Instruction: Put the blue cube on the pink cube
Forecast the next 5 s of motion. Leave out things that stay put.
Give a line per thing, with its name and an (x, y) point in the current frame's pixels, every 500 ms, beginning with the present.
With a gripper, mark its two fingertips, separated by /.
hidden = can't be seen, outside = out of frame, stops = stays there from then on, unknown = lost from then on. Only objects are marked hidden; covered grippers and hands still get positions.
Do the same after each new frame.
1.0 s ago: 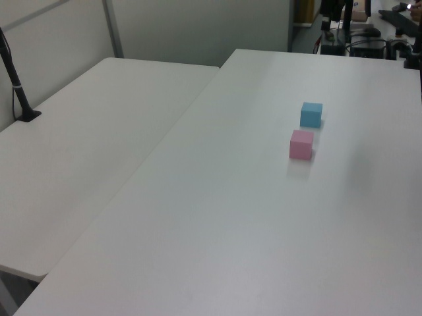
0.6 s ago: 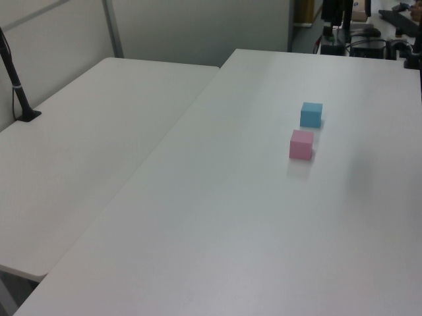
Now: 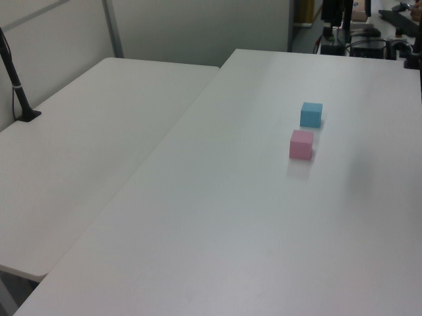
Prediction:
gripper: (337, 27)/(327, 37) (337, 27)/(328, 37) (337, 27)/(328, 37) (337, 27)/(328, 37) (337, 31)/(333, 41) (347, 27)/(344, 38) (352, 40)/(352, 53) (341, 78)/(341, 91) (325, 92)/(322, 104) (314, 104)/(309, 117) (308, 108)/(304, 116)

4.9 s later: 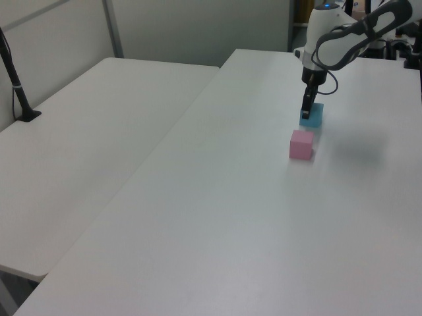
blue cube: (311, 115) (307, 113) (304, 117) (303, 126) stops
gripper: (309, 109)/(306, 118) (311, 94)/(307, 102) (301, 114)/(296, 122) (301, 120)/(296, 130) (300, 119)/(293, 132) (312, 86)/(301, 102) (335, 43)/(322, 60) (342, 27)/(335, 40) (346, 17)/(338, 27) (341, 23)/(332, 33) (338, 24)/(329, 34)

